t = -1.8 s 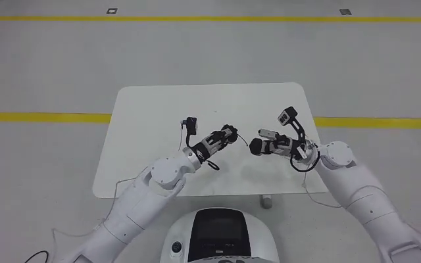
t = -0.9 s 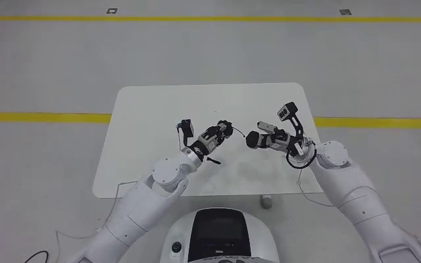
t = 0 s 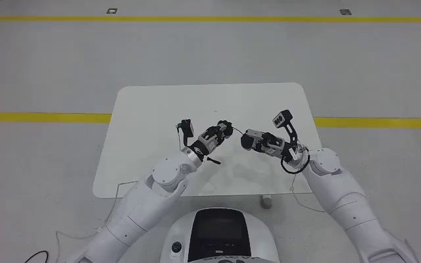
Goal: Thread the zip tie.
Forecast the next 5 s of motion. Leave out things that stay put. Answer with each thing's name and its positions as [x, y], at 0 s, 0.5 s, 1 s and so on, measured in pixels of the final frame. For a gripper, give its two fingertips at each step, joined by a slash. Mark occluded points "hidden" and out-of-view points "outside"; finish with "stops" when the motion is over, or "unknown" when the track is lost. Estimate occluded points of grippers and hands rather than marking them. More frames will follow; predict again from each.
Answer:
black zip tie: [234, 128] [234, 128] [234, 128] [234, 128] [234, 128] [234, 128] [236, 129] [242, 130] [249, 131] [252, 133] [250, 137]
robot's left gripper: [229, 123]/[229, 123] [229, 123]/[229, 123] [229, 123]/[229, 123] [229, 123]/[229, 123] [229, 123]/[229, 123] [229, 123]/[229, 123] [229, 127]/[229, 119] [225, 137]/[228, 116] [227, 144]/[242, 128] [235, 154]/[245, 139] [237, 149]/[246, 134]
robot's right gripper: [247, 131]/[241, 139] [245, 132]/[242, 136] [244, 134]/[243, 135] [245, 132]/[244, 133] [244, 132]/[242, 134] [243, 133]/[243, 134] [245, 132]/[245, 132] [250, 128]/[250, 128] [260, 133]/[260, 133] [265, 131]/[265, 132] [261, 136]/[261, 136]

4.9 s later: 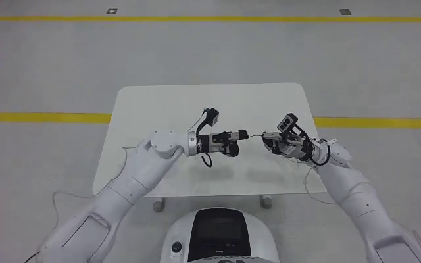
black zip tie: [251, 136] [245, 140] [242, 143] [240, 146] stops
robot's left gripper: [238, 149]/[246, 135] [236, 154]/[244, 135] [236, 156]/[241, 134] [238, 157]/[243, 134] [239, 159]/[244, 135] [239, 159]/[244, 136] [239, 161]/[245, 138] stops
robot's right gripper: [261, 136]/[261, 136] [257, 138]/[257, 139] [251, 143]/[251, 143] [249, 145]/[249, 145] stops

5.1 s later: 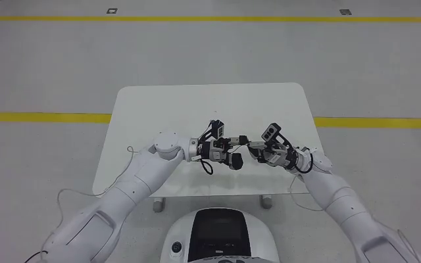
black zip tie: [237, 147] [234, 149] [236, 151] [237, 153] [238, 155] stops
robot's left gripper: [242, 163]/[246, 139] [242, 159]/[246, 142] [242, 159]/[247, 146] [243, 160]/[247, 149] [243, 160]/[247, 150] [245, 159]/[247, 153] [245, 160]/[248, 155] stops
robot's right gripper: [247, 145]/[247, 145] [245, 150]/[245, 150] [247, 153]/[247, 153] [248, 154]/[248, 154] [250, 156]/[250, 157] [248, 158]/[248, 158] [247, 158]/[247, 158] [245, 159]/[245, 159] [246, 158]/[246, 158] [246, 158]/[246, 158] [248, 153]/[246, 161]

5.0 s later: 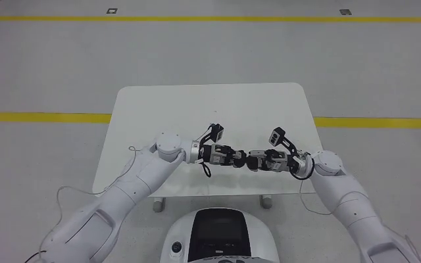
black zip tie: [236, 156] [236, 157] [236, 159] [234, 156] [228, 148] [224, 144] [223, 143] stops
robot's left gripper: [247, 158]/[247, 158] [245, 159]/[246, 159] [246, 160]/[247, 160] [244, 154]/[244, 154] [240, 148]/[240, 148] [233, 142]/[233, 142] stops
robot's right gripper: [248, 153]/[246, 161] [262, 140]/[249, 165] [261, 139]/[248, 165] [263, 137]/[259, 156] [265, 131]/[268, 148] [264, 135]/[279, 150] [281, 135]/[308, 147] [281, 137]/[312, 146] [281, 136]/[312, 146] [283, 141]/[315, 150] [282, 140]/[313, 151]

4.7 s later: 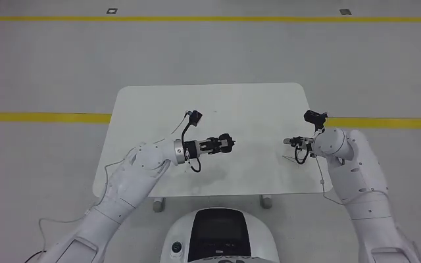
black zip tie: [223, 143] [218, 143] [212, 143] stops
robot's left gripper: [233, 142]/[233, 142] [225, 143]/[225, 143] [219, 141]/[219, 141] stops
robot's right gripper: [282, 140]/[313, 151] [282, 140]/[313, 151] [282, 143]/[314, 152] [280, 145]/[313, 154] [278, 143]/[310, 153] [282, 147]/[313, 156] [287, 150]/[304, 156] [289, 150]/[303, 155] [293, 152]/[301, 154] stops

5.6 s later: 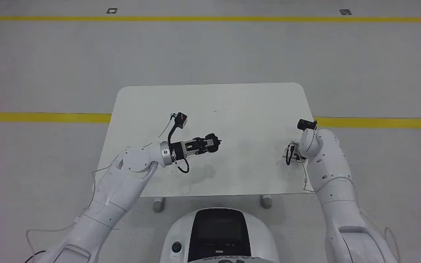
black zip tie: [209, 143] [209, 143] [209, 143] [209, 143] [210, 144] [228, 150] [235, 152] [240, 152] [239, 150] stops
black zip tie: [295, 155] [297, 154] [299, 153] [292, 147] [286, 144] [283, 138] [278, 135] [270, 134] [266, 132] [266, 128] [262, 129]
robot's left gripper: [219, 141]/[219, 141] [219, 141]/[219, 141] [219, 141]/[219, 141] [219, 141]/[219, 141] [219, 141]/[219, 141] [238, 149]/[238, 149] [245, 149]/[245, 149] [250, 148]/[250, 148] [248, 147]/[248, 147] [246, 144]/[246, 144] [247, 144]/[247, 144]
robot's right gripper: [296, 153]/[296, 153] [298, 150]/[298, 151] [298, 148]/[298, 148] [293, 141]/[293, 141] [285, 138]/[285, 138] [284, 131]/[284, 131] [281, 130]/[281, 130] [269, 129]/[269, 129] [267, 126]/[267, 126] [267, 123]/[267, 123] [265, 122]/[265, 122]

